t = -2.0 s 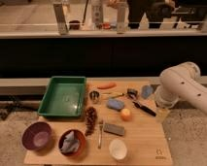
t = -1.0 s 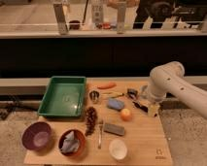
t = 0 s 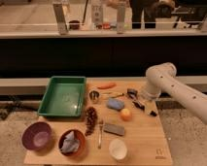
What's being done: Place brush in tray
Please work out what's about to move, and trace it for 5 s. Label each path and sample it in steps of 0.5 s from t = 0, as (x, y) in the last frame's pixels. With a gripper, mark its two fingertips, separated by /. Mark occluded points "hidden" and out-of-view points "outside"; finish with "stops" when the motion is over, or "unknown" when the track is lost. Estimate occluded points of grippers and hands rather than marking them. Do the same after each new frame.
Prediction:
black-handled brush: (140, 103) (140, 103) (140, 103) (140, 103) (140, 103) (140, 103) (139, 103) (139, 103) (138, 101) (135, 100) (131, 98)
yellow tongs: (112, 95) (112, 95) (112, 95) (112, 95) (112, 95) (112, 95) (112, 95) (112, 95) (112, 95) (109, 93) (107, 92)
robot's right gripper: (147, 112)/(139, 93) (146, 111)/(139, 93) (145, 111)/(138, 93) (144, 112)/(138, 95) (143, 113)/(137, 96) (142, 113)/(136, 97) (141, 113)/(135, 97) (140, 112)/(135, 98) (138, 109)/(135, 101) (136, 105)/(136, 102) (136, 101)/(135, 99)

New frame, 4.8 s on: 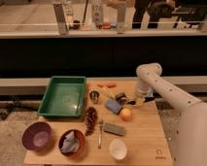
black-handled brush: (133, 99) (128, 96) (123, 92) (112, 89) (103, 87) (94, 86) (86, 86) (79, 87) (73, 88) (69, 89) (66, 90)
robot's right gripper: (136, 101)/(135, 100) (132, 97)/(131, 96) (126, 94)/(125, 92) (117, 90)/(117, 88) (107, 87)/(106, 85) (97, 86)/(96, 84) (89, 87)/(88, 86) (83, 87)/(82, 85) (78, 87)/(77, 86) (74, 87)/(73, 86) (72, 88)/(71, 87)

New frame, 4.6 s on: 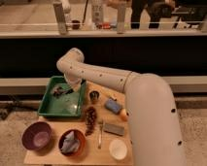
black-handled brush: (69, 89) (66, 90) (64, 91) (62, 91) (60, 92) (60, 93) (60, 94) (61, 94) (62, 95) (63, 95) (63, 96)
robot's right gripper: (74, 88)/(72, 86) (71, 88)/(70, 87) (69, 88)/(68, 87) (67, 88)/(66, 87) (65, 89)/(64, 87) (65, 90)/(63, 88) (65, 91)/(63, 89) (66, 91)/(64, 90) (67, 92)/(65, 91) (68, 93)/(65, 91) (69, 93)/(66, 91)

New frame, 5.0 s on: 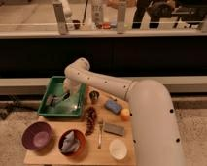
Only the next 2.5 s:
robot's right gripper: (69, 93)/(66, 91) (69, 93)/(66, 91) (70, 93)/(66, 91) (69, 93)/(66, 92) (72, 95)/(63, 90) (76, 97)/(58, 87)

